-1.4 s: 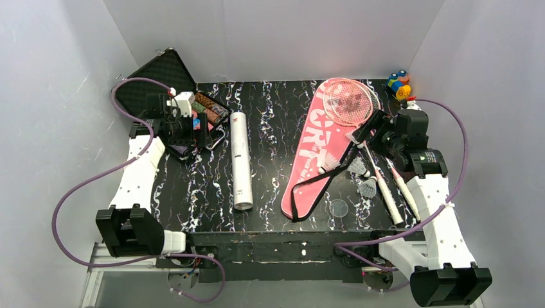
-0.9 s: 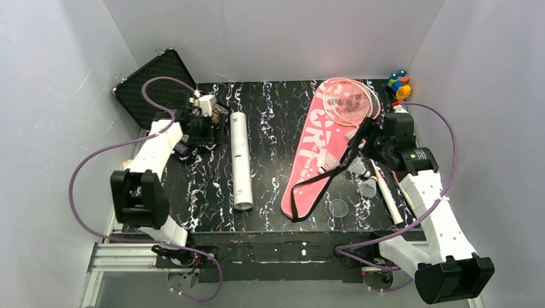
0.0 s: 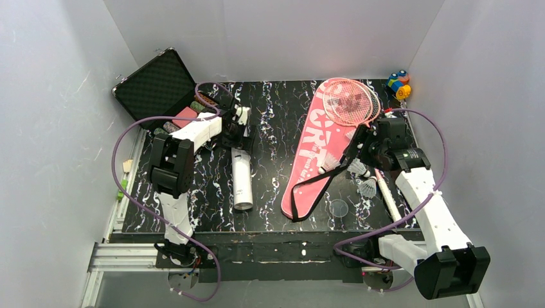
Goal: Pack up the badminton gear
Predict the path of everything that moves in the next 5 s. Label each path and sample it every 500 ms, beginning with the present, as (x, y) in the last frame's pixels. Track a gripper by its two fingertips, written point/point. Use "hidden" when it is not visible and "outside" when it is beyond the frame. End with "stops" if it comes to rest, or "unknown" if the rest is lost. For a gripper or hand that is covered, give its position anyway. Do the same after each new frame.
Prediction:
white shuttlecock tube: (241, 161) (237, 164) (234, 167) (231, 171) (239, 183) (247, 187) stops
white shuttlecock: (329, 164) (329, 164) (329, 164) (329, 164) (330, 160) (326, 158) (313, 161) (302, 164) hidden hidden hidden
robot's left gripper: (231, 151)/(251, 154) (240, 165)/(253, 171) (231, 164)/(240, 176) (227, 168)/(234, 182) (237, 180)/(243, 195) (246, 181)/(249, 198) stops
robot's right gripper: (345, 151)/(366, 161) (335, 148)/(355, 157) (326, 144)/(341, 150) (322, 148)/(333, 153) (329, 155)/(329, 155) (328, 147)/(328, 147) (311, 156)/(311, 156) (294, 161)/(294, 161) (294, 158)/(306, 160) (302, 156)/(315, 159) (299, 165)/(312, 169)

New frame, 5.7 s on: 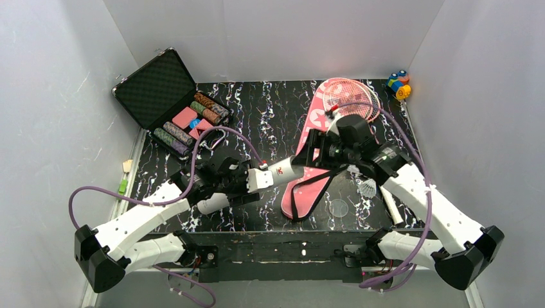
white shuttlecock: (359, 168) (359, 168) (359, 168) (358, 167) (354, 164) (334, 151) (312, 160) (301, 166) (297, 168) (295, 168) hidden
robot's right gripper: (294, 160)/(311, 163) (342, 136)/(359, 146) (353, 158)/(370, 163) (352, 162)/(367, 167) (358, 167)/(362, 168) (352, 153)/(352, 153) (332, 155)/(332, 155) (310, 167)/(310, 167) (303, 169)/(309, 172) (305, 170)/(315, 174) (296, 174)/(307, 177)

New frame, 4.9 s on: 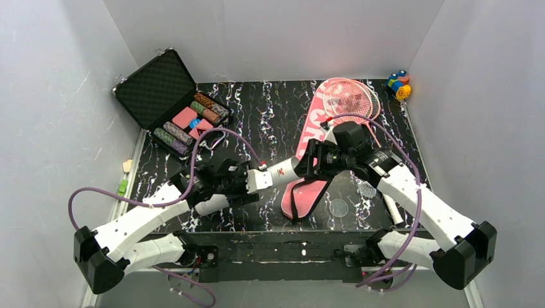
white shuttlecock: (368, 187) (368, 187) hidden hidden (371, 185) (369, 183) (329, 152) (311, 173) (310, 177) hidden (300, 180)
robot's right gripper: (292, 173)/(304, 177) (320, 147)/(337, 158) (342, 181)/(360, 198) (357, 176)/(372, 192) (361, 179)/(368, 187) (363, 179)/(363, 179) (325, 160)/(325, 160) (317, 184)/(317, 184) (315, 186)/(315, 186) (299, 191)/(307, 188) (308, 180)/(319, 175)

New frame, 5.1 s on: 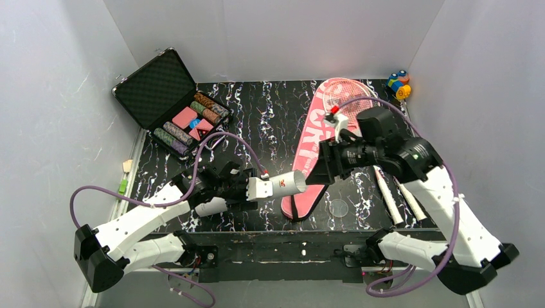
white shuttlecock: hidden hidden hidden hidden (355, 138) (355, 138) (355, 138) (355, 138) (353, 138) (340, 143) (324, 151)
robot's right gripper: (305, 181)/(316, 176) (303, 183)/(317, 183) (297, 182)/(311, 183) (300, 169)/(316, 172) (338, 111)/(358, 122) (351, 122)/(368, 129) (353, 126)/(368, 132) (354, 130)/(363, 133) (358, 134)/(358, 134) (349, 139)/(349, 139) (329, 156)/(329, 156)

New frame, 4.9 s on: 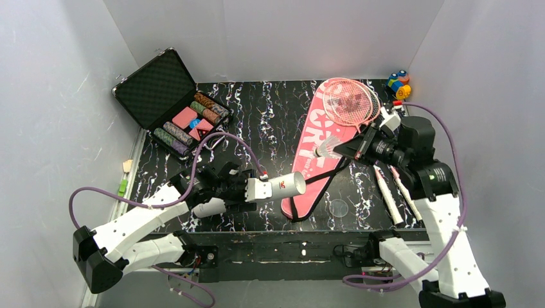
white shuttlecock: (326, 148) (316, 165) (307, 177) (303, 180) (302, 180) hidden hidden hidden hidden hidden hidden
robot's right gripper: (335, 148)/(335, 148) (323, 167)/(323, 167) (312, 180)/(312, 180) (305, 178)/(312, 183) (304, 184)/(311, 187) (293, 190)/(302, 192) (295, 176)/(309, 179) (323, 187)/(339, 192) (330, 212)/(342, 216) (329, 211)/(339, 214) (332, 211)/(333, 211)

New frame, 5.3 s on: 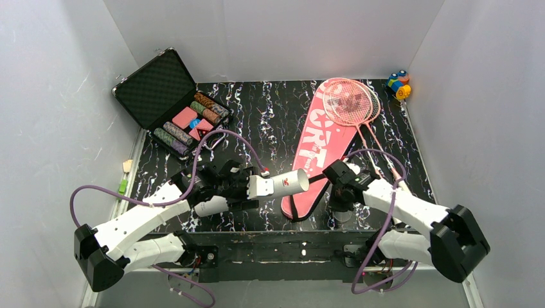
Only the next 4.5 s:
clear round tube lid: (342, 214) (324, 185) (311, 185) (305, 185) (304, 187) stops
robot's right gripper: (333, 209)/(333, 209) (321, 175)/(321, 175) (307, 182)/(307, 182) (301, 181)/(301, 181) (299, 184)/(299, 184) (301, 187)/(301, 187) (302, 189)/(302, 189) (307, 196)/(307, 196) (308, 196)/(308, 196) (304, 191)/(304, 191)

